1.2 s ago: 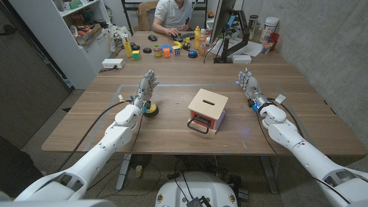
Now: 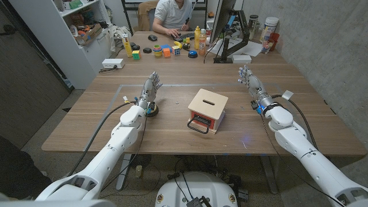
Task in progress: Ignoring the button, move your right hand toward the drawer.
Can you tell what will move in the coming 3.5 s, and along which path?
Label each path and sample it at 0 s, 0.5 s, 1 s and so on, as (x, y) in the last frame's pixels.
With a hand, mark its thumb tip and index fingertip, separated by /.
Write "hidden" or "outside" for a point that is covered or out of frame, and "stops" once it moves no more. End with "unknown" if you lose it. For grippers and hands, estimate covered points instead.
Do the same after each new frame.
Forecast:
right robot hand: (239, 81)/(245, 66) (238, 75)/(240, 63) (233, 68)/(232, 59) (224, 69)/(224, 58) (210, 79)/(213, 63) (202, 89)/(205, 71) (198, 96)/(199, 80) (193, 104)/(194, 89)

